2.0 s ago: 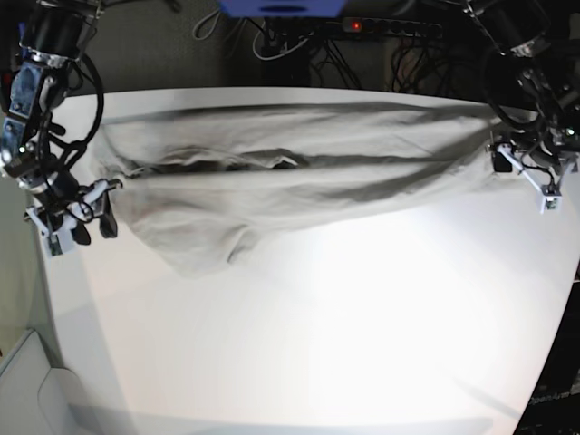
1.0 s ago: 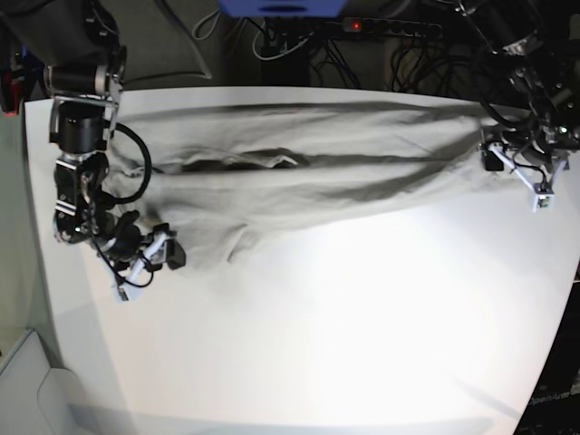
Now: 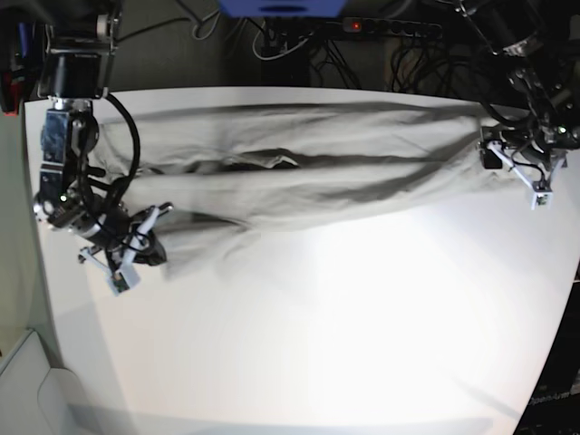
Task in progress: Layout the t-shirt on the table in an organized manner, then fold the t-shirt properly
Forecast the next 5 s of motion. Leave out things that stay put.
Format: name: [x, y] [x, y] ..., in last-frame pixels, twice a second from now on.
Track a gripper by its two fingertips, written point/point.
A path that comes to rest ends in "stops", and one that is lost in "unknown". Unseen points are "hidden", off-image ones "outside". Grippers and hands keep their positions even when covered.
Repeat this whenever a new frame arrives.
light grey t-shirt: [276, 169] [279, 161] [281, 154] [281, 152] [281, 151] [281, 153] [281, 153] [279, 153] [276, 155] [267, 161] [259, 168]
robot's left gripper: [523, 162]/[485, 161] [524, 162]/[485, 161] [525, 163]/[486, 161] [516, 170]/[478, 167] [515, 171]/[478, 169] [515, 170]/[478, 167] [519, 168]/[481, 164] [523, 175]/[476, 170] [505, 175]/[459, 173] [484, 179]/[479, 178] [466, 216]/[460, 215]
robot's right gripper: [164, 260]/[162, 261] [128, 234]/[126, 234] [104, 204]/[102, 204] [100, 184]/[99, 185] [96, 172]/[95, 172] [94, 151]/[93, 151] [102, 147]/[85, 155] [103, 147]/[84, 155] [105, 147]/[85, 156] [107, 148]/[88, 157] [108, 152]/[88, 160]

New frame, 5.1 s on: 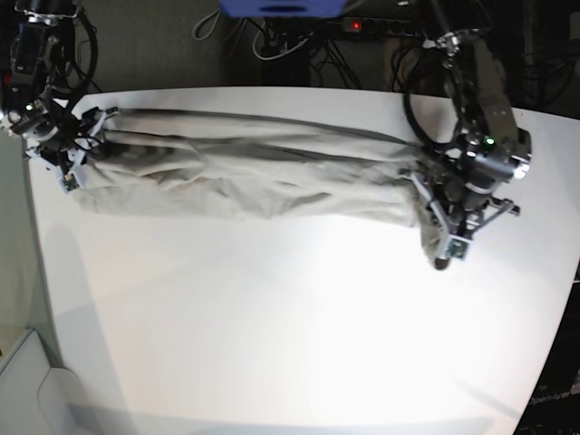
light grey t-shirt: [257, 169] [245, 172] [232, 171] [226, 170] stops
robot's left gripper: [433, 219]/[428, 217] [326, 206]/[322, 203] [271, 206]/[266, 203] [253, 190]/[248, 188] [264, 196]/[233, 180] [316, 215]/[281, 203] [333, 185]/[300, 171] [344, 163]/[313, 149] [342, 181]/[309, 166] [367, 203]/[333, 192] [395, 196]/[364, 193]
robot's right gripper: [108, 152]/[88, 160] [107, 152]/[88, 161] [107, 152]/[87, 161] [107, 152]/[87, 161] [107, 152]/[87, 161] [106, 157]/[86, 165] [105, 162]/[86, 171] [102, 164]/[82, 173] [62, 186]/[41, 194] [64, 154]/[31, 165] [66, 162]/[32, 170]

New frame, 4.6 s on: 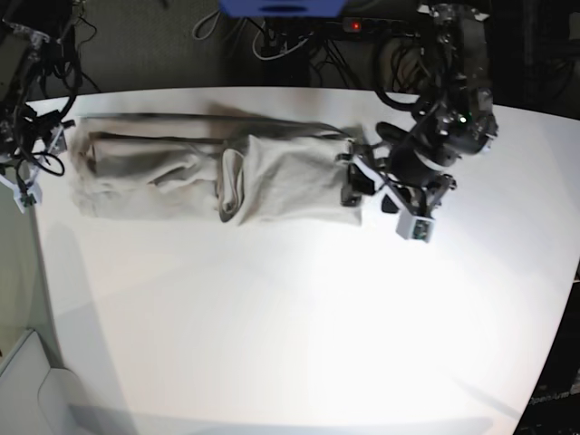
light grey t-shirt: [223, 169] [223, 169] [223, 169] [223, 169] [223, 169] [223, 169] [228, 169] [232, 169] [235, 173] [244, 186] [271, 186]
robot's left gripper: [378, 207]/[344, 199] [396, 204]/[365, 200] [392, 204]/[362, 203] [393, 203]/[363, 202] [393, 205]/[363, 203] [393, 204]/[362, 203] [393, 204]/[363, 203] [393, 204]/[363, 203] [411, 224]/[379, 221] [426, 192]/[426, 192] [389, 194]/[389, 194]
robot's right gripper: [58, 148]/[25, 159] [71, 164]/[36, 171] [78, 188]/[44, 192] [92, 178]/[61, 176] [97, 179]/[67, 178] [110, 181]/[81, 178] [136, 184]/[112, 179] [133, 177]/[129, 176] [133, 183]/[129, 183] [137, 216]/[133, 216] [176, 221]/[171, 223]

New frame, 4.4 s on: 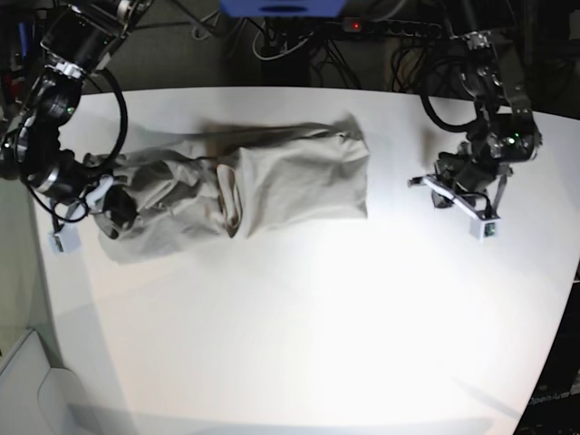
light grey t-shirt: [238, 186] [266, 186] [293, 186] [314, 183] [318, 181] [317, 178] [317, 181] [314, 180] [312, 178] stops
robot's left gripper: [437, 204]/[436, 204] [388, 195]/[388, 195] [389, 192]/[389, 192] [386, 188]/[386, 188] [385, 185]/[385, 185] [386, 185]/[386, 185] [443, 157]/[442, 157] [388, 189]/[387, 189] [294, 219]/[293, 219] [391, 196]/[390, 196] [454, 176]/[454, 176]
robot's right gripper: [131, 215]/[126, 216] [166, 221]/[161, 222] [243, 216]/[237, 219] [288, 212]/[283, 216] [331, 186]/[326, 193] [368, 202]/[344, 239] [305, 219]/[291, 232] [266, 226]/[265, 227] [237, 240]/[236, 241] [228, 239]/[227, 239] [234, 240]/[233, 241]

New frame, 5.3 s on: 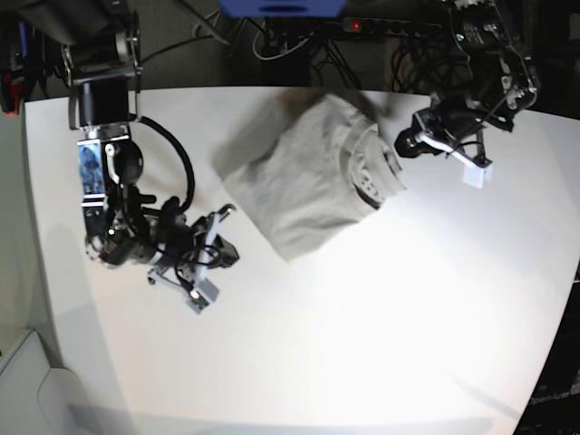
light grey t-shirt: [310, 174] [307, 179] [304, 183] [301, 188] [301, 188] [302, 189] [294, 193] [272, 191] [245, 186] [231, 187] [229, 193]
robot's left gripper: [404, 153]/[404, 153] [377, 171]/[376, 171] [392, 238]/[392, 238] [420, 211]/[407, 218] [395, 198]/[365, 212] [371, 205]/[337, 215] [338, 217]/[326, 219] [314, 234]/[306, 230] [257, 242]/[254, 233] [229, 237]/[229, 228] [224, 238]/[226, 228]
robot's right gripper: [235, 257]/[234, 258] [231, 235]/[230, 236] [224, 198]/[224, 199] [200, 206]/[199, 206] [201, 209]/[200, 209] [200, 209]/[199, 210] [195, 210]/[194, 210] [147, 245]/[146, 245] [116, 258]/[115, 258] [114, 242]/[113, 243] [110, 238]/[109, 238]

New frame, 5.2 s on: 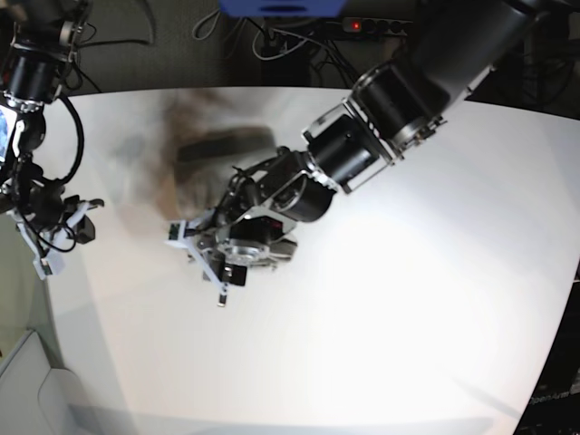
light grey t-shirt: [231, 198] [238, 198] [239, 201] [240, 205] [243, 209] [251, 209] [258, 204] [256, 201] [255, 200] [260, 200] [264, 199]
robot's left gripper: [228, 254]/[233, 229] [234, 276]/[238, 237] [234, 297]/[235, 256] [343, 373]/[315, 339] [462, 245]/[462, 245] [497, 207]/[497, 207] [471, 212]/[471, 212] [403, 223]/[402, 223] [352, 248]/[352, 248] [340, 255]/[340, 255] [454, 213]/[454, 213]
robot's right gripper: [94, 238]/[93, 238] [90, 225]/[89, 225] [90, 224]/[89, 224] [109, 231]/[108, 231] [188, 249]/[187, 249] [235, 183]/[234, 183] [239, 180]/[238, 180] [165, 208]/[164, 209] [188, 176]/[187, 177] [209, 163]/[208, 164] [123, 135]/[122, 135]

